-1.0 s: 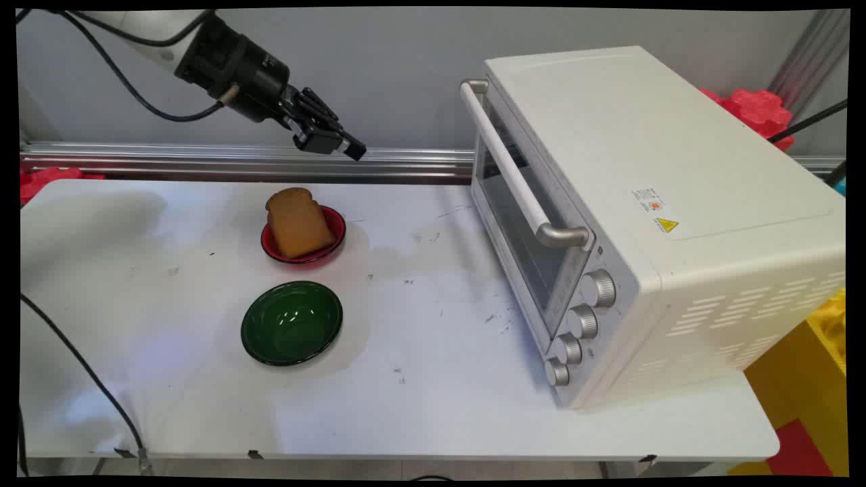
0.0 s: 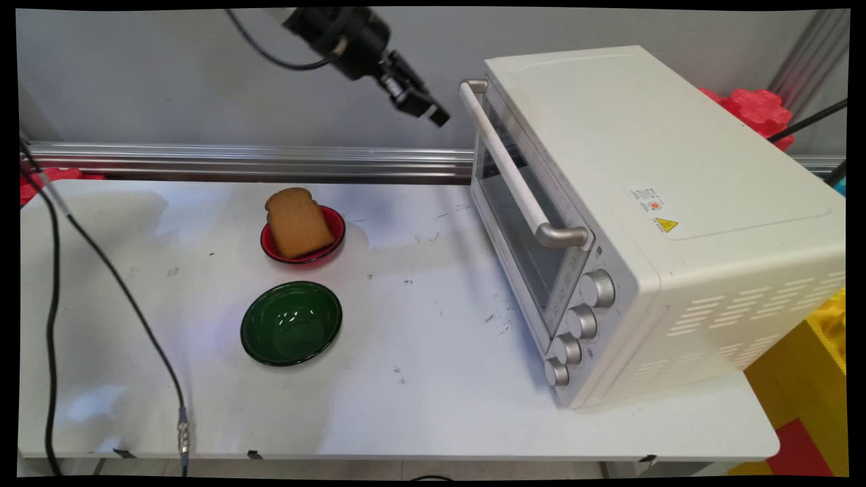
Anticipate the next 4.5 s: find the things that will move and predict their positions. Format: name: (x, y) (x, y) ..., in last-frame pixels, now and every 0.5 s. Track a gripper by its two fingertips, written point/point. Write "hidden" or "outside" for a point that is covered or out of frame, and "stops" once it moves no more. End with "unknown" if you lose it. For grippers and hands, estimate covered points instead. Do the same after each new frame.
white-framed glass oven door: (521, 207) (521, 207) (521, 207) (519, 208) (512, 210) (502, 214) (481, 223) (463, 234) (449, 245) (442, 253)
black robot gripper: (441, 124)/(447, 116) (488, 108)/(495, 100) (509, 119)/(516, 111) (509, 140)/(516, 132) (499, 158)/(506, 149) (483, 176)/(490, 168) (446, 195)/(452, 188) (416, 213)/(422, 206) (394, 232)/(397, 224) (380, 243)/(383, 235)

